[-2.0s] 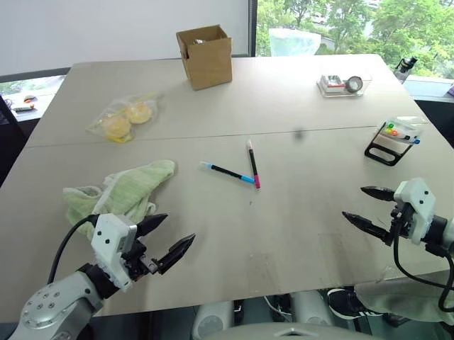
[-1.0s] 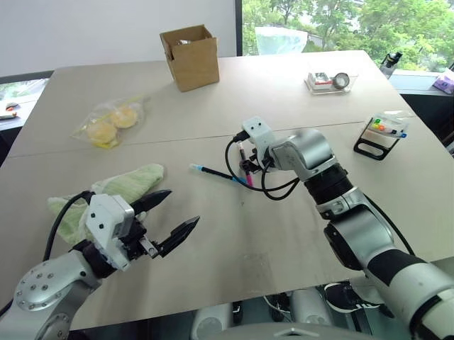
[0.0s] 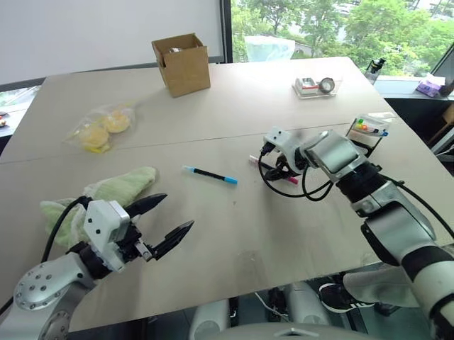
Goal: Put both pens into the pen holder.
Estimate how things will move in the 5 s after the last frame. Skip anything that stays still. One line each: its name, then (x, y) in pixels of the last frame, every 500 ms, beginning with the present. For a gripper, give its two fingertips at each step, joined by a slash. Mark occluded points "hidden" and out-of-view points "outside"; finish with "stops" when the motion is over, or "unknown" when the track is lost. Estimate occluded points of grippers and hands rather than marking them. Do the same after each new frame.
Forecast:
black pen with pink end: (274, 170) (267, 166) (368, 64) (402, 72) (377, 94) (347, 119) (323, 139) stops
left gripper: (167, 195)/(194, 221) (170, 196)/(196, 224) (177, 183)/(203, 209) (189, 174)/(212, 203) (199, 170)/(220, 202) (203, 165)/(224, 197) (209, 161)/(228, 193) (208, 165)/(229, 196) (206, 168)/(229, 199) stops
right gripper: (274, 169)/(266, 176) (268, 163)/(262, 167) (371, 62)/(364, 62) (405, 73)/(398, 72) (404, 77)/(386, 78) (405, 79)/(373, 83) (385, 78)/(345, 89) (355, 109)/(319, 114) (337, 126)/(305, 128) (334, 109)/(304, 115) (333, 116)/(308, 122)

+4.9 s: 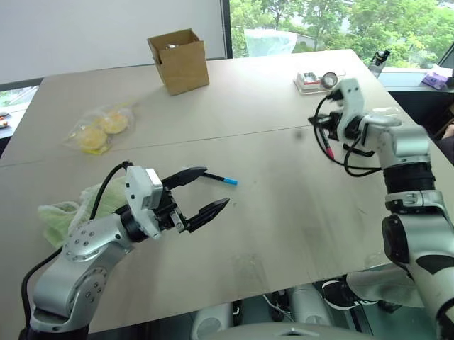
black pen with pink end: (326, 140) (326, 140) (319, 143) (318, 165) (317, 186) (311, 193) (395, 75) (396, 89) (383, 117) hidden hidden
left gripper: (207, 169)/(230, 198) (206, 173)/(228, 202) (204, 177)/(226, 205) (213, 175)/(234, 206) (222, 173)/(242, 208) (228, 169)/(248, 205) (230, 164)/(250, 198) (255, 146)/(273, 183) (243, 153)/(261, 188) (227, 158)/(247, 187) (208, 160)/(229, 184)
right gripper: (333, 112)/(308, 119) (333, 130)/(309, 135) (321, 137)/(314, 140) (314, 157)/(307, 161) (308, 177)/(301, 181) (295, 181)/(289, 186) (406, 52)/(399, 51) (407, 69)/(400, 69) (421, 73)/(389, 73) (391, 76)/(353, 87) (330, 108)/(303, 131)

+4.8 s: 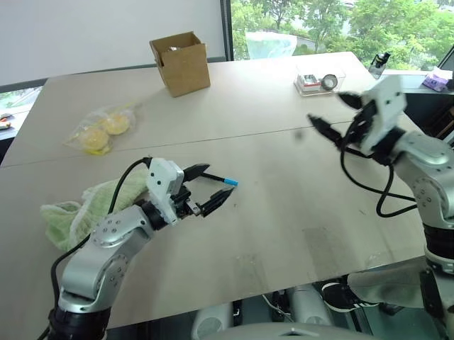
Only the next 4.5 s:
black pen with pink end: hidden hidden (391, 130) (386, 129) (381, 127) (383, 128) stops
black pen with blue end: (210, 176) (217, 175) (222, 173) (238, 167) (272, 162) (320, 131) (367, 99) (404, 82) (407, 99) (400, 122)
left gripper: (210, 165)/(234, 188) (206, 154)/(220, 178) (204, 151)/(210, 172) (226, 170)/(227, 175) (259, 175)/(260, 180) (268, 160)/(275, 172) (277, 146)/(290, 165) (286, 135)/(303, 158) stops
right gripper: (337, 93)/(308, 115) (319, 130)/(296, 155) (306, 160)/(287, 186) (297, 158)/(280, 172) (271, 149)/(265, 149) (320, 121)/(314, 123) (370, 93)/(363, 96) (408, 77)/(401, 80) (412, 93)/(405, 94) (420, 106)/(393, 110)

